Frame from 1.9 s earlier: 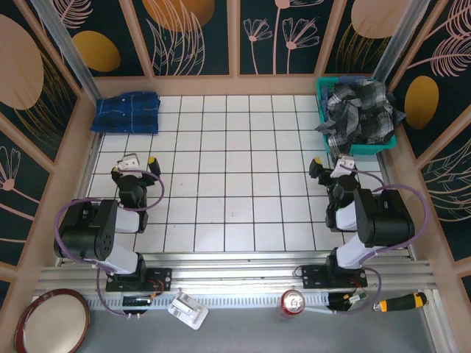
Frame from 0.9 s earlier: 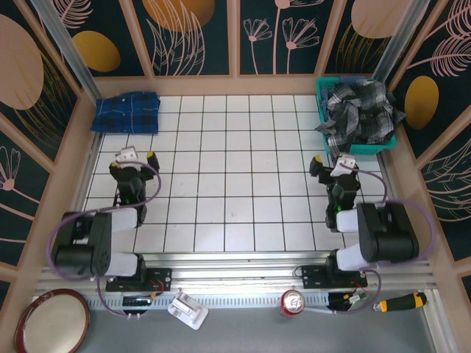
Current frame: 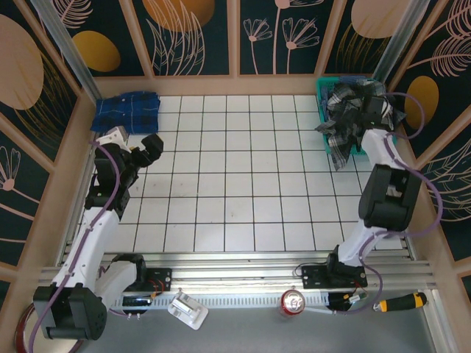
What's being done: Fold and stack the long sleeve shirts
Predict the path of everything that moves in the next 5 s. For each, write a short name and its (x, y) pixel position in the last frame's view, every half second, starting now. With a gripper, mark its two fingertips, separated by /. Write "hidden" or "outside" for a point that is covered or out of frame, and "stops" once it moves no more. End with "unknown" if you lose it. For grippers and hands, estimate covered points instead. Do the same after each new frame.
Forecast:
grey plaid long sleeve shirt: (359, 115) (355, 115) (288, 68) (242, 120) (230, 157) (233, 162) (222, 156) (214, 156) (213, 152) (218, 139) (223, 126)
robot's left gripper: (135, 148)/(156, 137) (138, 151)/(159, 140) (136, 153)/(157, 142) (129, 155)/(151, 142) (145, 169)/(166, 158) (194, 179)/(215, 176) (187, 190)/(207, 181) (179, 211)/(197, 199) (194, 185)/(194, 185) (117, 101)/(117, 100) (133, 87)/(133, 87)
robot's right gripper: (353, 119)/(371, 131) (342, 107)/(343, 107) outside outside (263, 135)/(290, 134) (259, 187)/(281, 187) (234, 200)/(240, 199) (250, 165)/(271, 168) (270, 156)/(277, 157) (343, 82)/(343, 82) (327, 95)/(328, 95)

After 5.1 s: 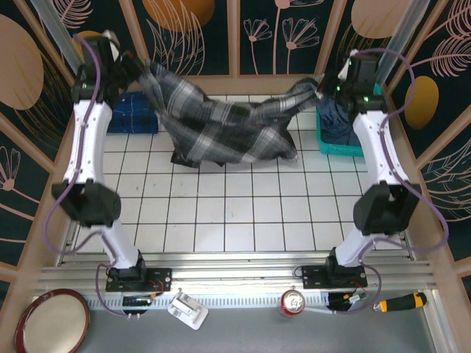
grey plaid long sleeve shirt: (224, 124) (222, 109) (209, 159) (209, 159) (212, 158) (222, 165) (233, 174) (230, 174) (227, 175) (230, 176) (232, 176)
robot's left gripper: (137, 63)/(137, 63) (119, 100)/(124, 96) (119, 185)/(141, 167) (152, 143)/(175, 132) (184, 128)/(190, 126) (190, 102)/(190, 102) (181, 133)/(200, 130) (150, 135)/(174, 126) (147, 144)/(169, 134) (176, 177)/(197, 170) (191, 159)/(195, 159)
robot's right gripper: (325, 81)/(325, 81) (328, 110)/(331, 112) (293, 175)/(310, 183) (249, 175)/(266, 174) (258, 186)/(269, 184) (258, 166)/(278, 168) (231, 140)/(249, 143) (219, 145)/(219, 145) (200, 206)/(202, 204) (228, 191)/(239, 185) (246, 161)/(257, 162)

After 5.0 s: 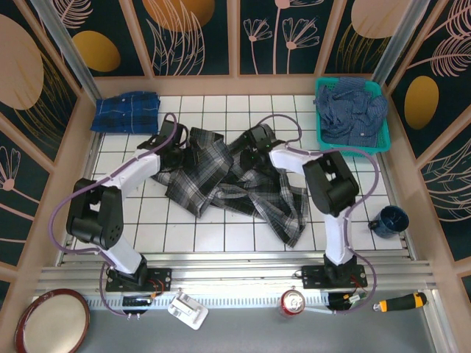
grey plaid long sleeve shirt: (232, 176) (224, 168) (221, 174) (220, 176) (220, 176) (221, 175) (222, 174) (226, 171) (224, 166) (221, 168) (225, 164)
robot's left gripper: (191, 159)/(195, 159) (190, 151)/(190, 151) (169, 158)/(191, 153) (164, 153)/(181, 148) (184, 142)/(184, 142) (167, 149)/(181, 143) (180, 155)/(181, 155) (187, 119)/(187, 119) (182, 99)/(193, 91) (151, 124)/(174, 113) (168, 160)/(185, 152)
robot's right gripper: (245, 162)/(257, 162) (257, 130)/(266, 132) (247, 133)/(263, 135) (197, 189)/(213, 187) (194, 185)/(195, 184) (178, 191)/(193, 184) (190, 196)/(191, 196) (201, 208)/(201, 208) (206, 254)/(214, 243) (237, 169)/(256, 167) (266, 161)/(283, 164)

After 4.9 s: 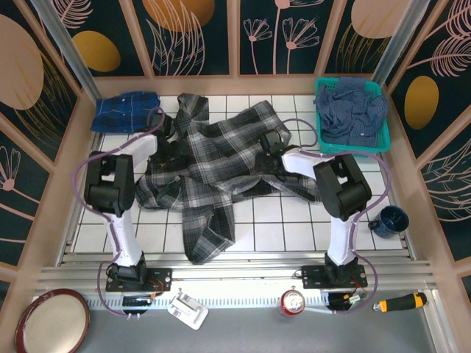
grey plaid long sleeve shirt: (222, 167) (233, 157) (234, 157) (235, 157) (236, 159) (234, 163) (234, 164) (234, 165) (229, 166) (224, 167) (223, 166)
robot's left gripper: (164, 163)/(183, 154) (187, 120)/(190, 118) (152, 142)/(173, 133) (153, 173)/(165, 168) (159, 139)/(163, 137) (140, 159)/(161, 147) (160, 202)/(177, 191) (170, 193)/(171, 193) (163, 199)/(163, 199) (157, 200)/(158, 200) (155, 203)/(155, 203)
robot's right gripper: (262, 165)/(279, 166) (275, 159)/(292, 164) (195, 188)/(215, 179) (201, 202)/(203, 200) (201, 219)/(201, 219) (202, 228)/(216, 211) (257, 207)/(278, 206) (232, 253)/(239, 246) (223, 232)/(234, 223) (280, 197)/(303, 205) (310, 192)/(311, 192)

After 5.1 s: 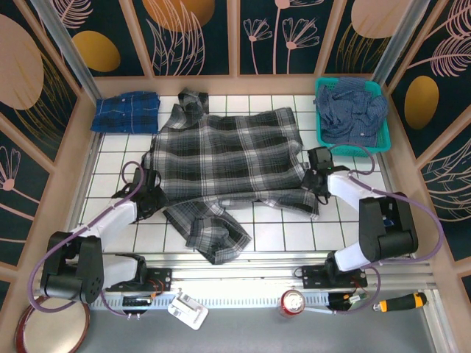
grey plaid long sleeve shirt: (223, 166) (222, 167) (221, 167) (221, 168) (219, 167) (219, 169) (219, 171) (217, 163) (217, 156) (217, 154) (217, 158)
robot's left gripper: (157, 202)/(157, 202) (144, 211)/(163, 196) (162, 213)/(166, 210) (162, 210)/(162, 210) (158, 208)/(158, 208) (156, 209)/(156, 209) (152, 213)/(157, 209) (151, 188)/(151, 188) (151, 162)/(151, 162) (151, 164)/(152, 164) (149, 170)/(150, 170)
robot's right gripper: (314, 187)/(314, 187) (311, 185)/(327, 194) (310, 209)/(311, 209) (305, 179)/(318, 186) (309, 209)/(310, 209) (311, 190)/(322, 198) (301, 216)/(313, 225) (312, 198)/(312, 198) (313, 159)/(313, 159) (304, 151)/(305, 151) (307, 156)/(308, 156)

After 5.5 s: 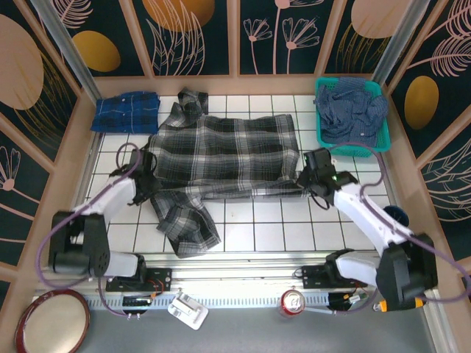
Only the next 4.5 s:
grey plaid long sleeve shirt: (217, 162) (214, 153) (214, 153) (217, 153) (222, 155) (222, 158) (222, 157) (223, 155) stops
robot's left gripper: (147, 192)/(147, 192) (151, 160)/(151, 159) (138, 171)/(158, 161) (138, 164)/(158, 153) (142, 183)/(162, 171) (136, 180)/(154, 168) (141, 190)/(156, 180) (148, 188)/(152, 185) (148, 185)/(149, 184) (140, 186)/(145, 182)
robot's right gripper: (308, 181)/(309, 181) (304, 150)/(305, 151) (298, 151)/(309, 154) (263, 170)/(275, 171) (283, 169)/(296, 172) (191, 200)/(211, 188) (184, 203)/(197, 195) (193, 188)/(194, 188) (228, 130)/(229, 129) (268, 166)/(268, 166)

